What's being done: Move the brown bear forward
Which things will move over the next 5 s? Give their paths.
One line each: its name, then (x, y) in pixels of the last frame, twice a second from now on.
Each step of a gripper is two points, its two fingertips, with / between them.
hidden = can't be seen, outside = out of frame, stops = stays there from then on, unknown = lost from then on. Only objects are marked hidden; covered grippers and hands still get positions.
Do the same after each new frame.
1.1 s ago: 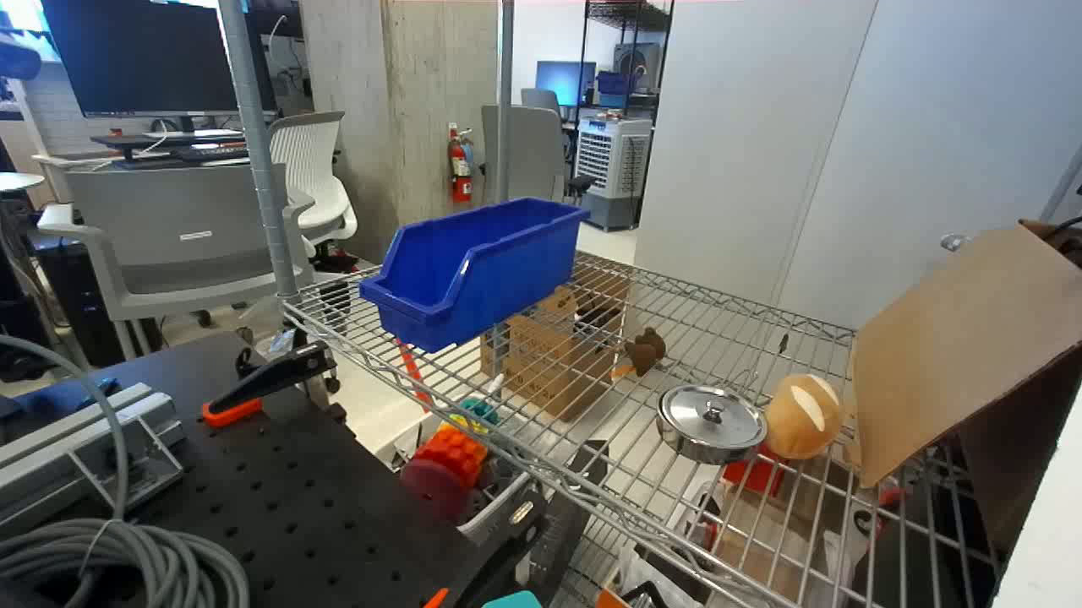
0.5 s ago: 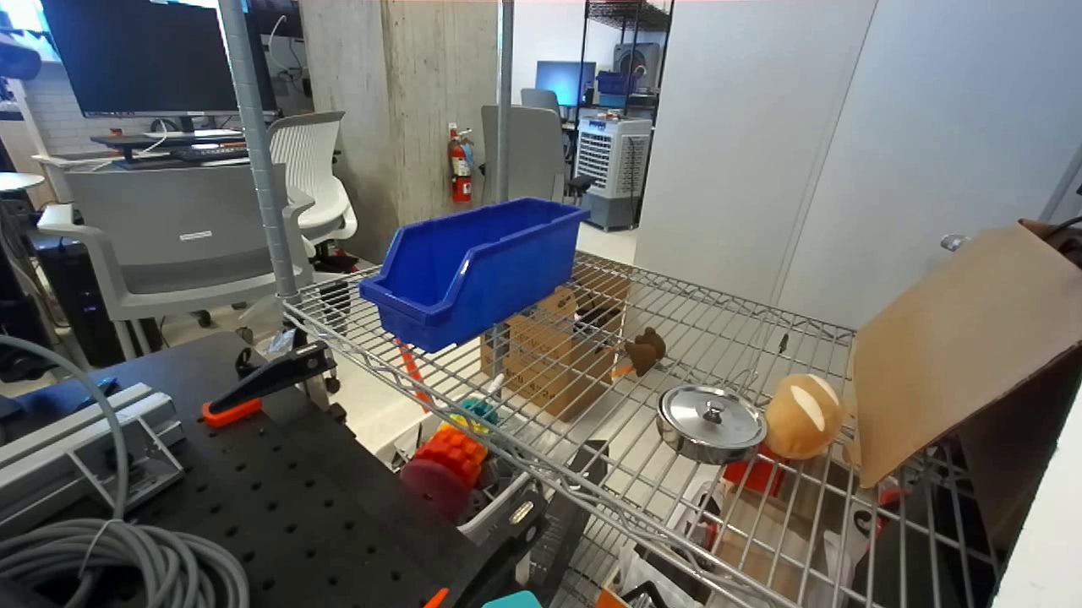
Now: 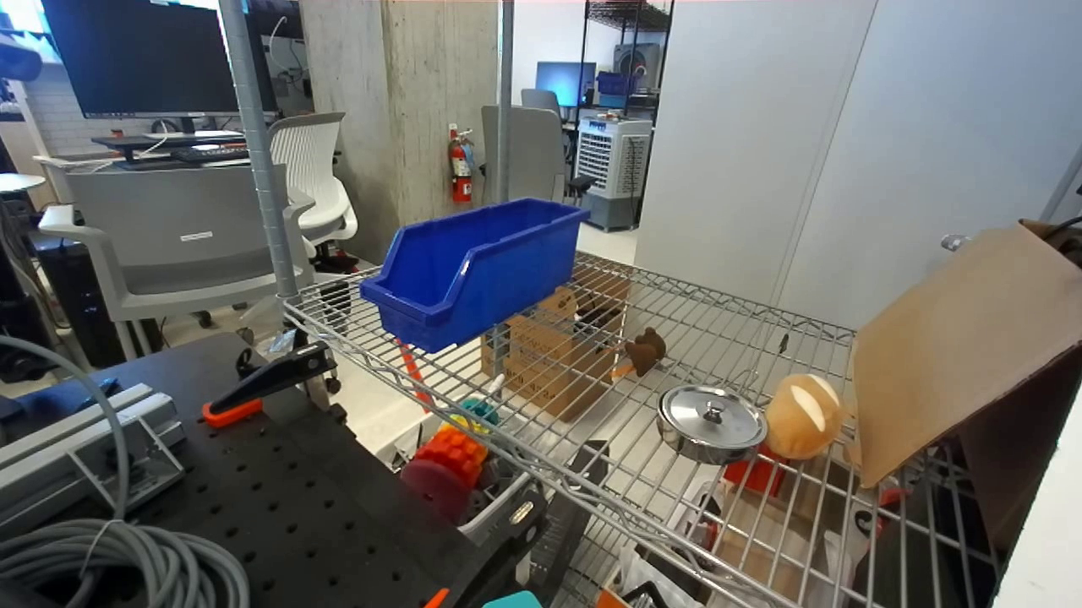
small brown toy bear: (641, 353) (641, 353) (641, 353) (641, 353) (640, 353) (638, 349) (631, 342) (581, 348) (534, 358) (512, 388) (512, 388)
gripper: outside (760, 81)/(654, 72) (719, 240)/(646, 217) (701, 310)/(640, 284) (672, 339)/(629, 318) (661, 341)/(649, 335) (658, 323)/(657, 322) (627, 280)/(626, 280) (554, 351)/(553, 350) (534, 378)/(514, 369) (559, 358)/(506, 337)

